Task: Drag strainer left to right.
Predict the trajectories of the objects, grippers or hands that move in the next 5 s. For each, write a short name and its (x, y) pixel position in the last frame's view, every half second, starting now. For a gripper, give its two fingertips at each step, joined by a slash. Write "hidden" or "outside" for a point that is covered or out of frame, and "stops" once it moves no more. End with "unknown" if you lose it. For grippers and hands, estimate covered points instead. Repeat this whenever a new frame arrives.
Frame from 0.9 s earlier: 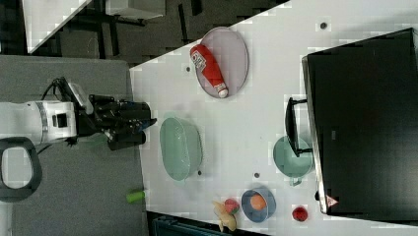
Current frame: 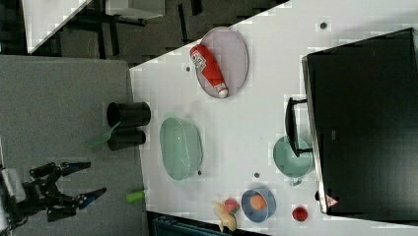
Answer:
green oval strainer: (181, 148) (181, 148) (181, 148) (181, 148) (182, 148) (185, 148) (187, 149) (197, 147) (210, 146) (222, 144) (233, 143)
black robot gripper: (91, 164)/(106, 189) (113, 158)/(126, 180) (139, 154)/(148, 174) (171, 152)/(176, 174) (185, 149)/(188, 172) (189, 144)/(192, 169) (193, 139)/(196, 166) (205, 135)/(208, 164) (219, 133)/(222, 162) (233, 130)/(236, 161) (247, 130)/(249, 160)

